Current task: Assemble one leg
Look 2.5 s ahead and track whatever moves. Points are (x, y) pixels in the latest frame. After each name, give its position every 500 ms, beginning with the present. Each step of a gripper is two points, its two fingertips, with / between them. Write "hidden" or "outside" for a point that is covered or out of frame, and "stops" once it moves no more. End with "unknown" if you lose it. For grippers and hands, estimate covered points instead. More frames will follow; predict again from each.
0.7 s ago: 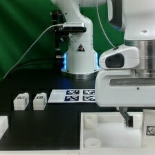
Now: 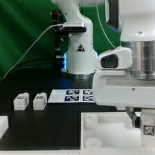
white table leg with marker tag: (149, 128) (148, 128) (150, 129) (147, 129) (145, 128) (144, 128)
white square tabletop with corner sockets: (118, 131) (118, 131) (117, 126) (115, 130) (114, 131) (114, 131)
robot gripper: (138, 127)/(154, 128) (138, 124)/(154, 134) (144, 126)/(147, 135) (143, 122)/(150, 133) (151, 113)/(154, 124) (154, 111)/(154, 123)

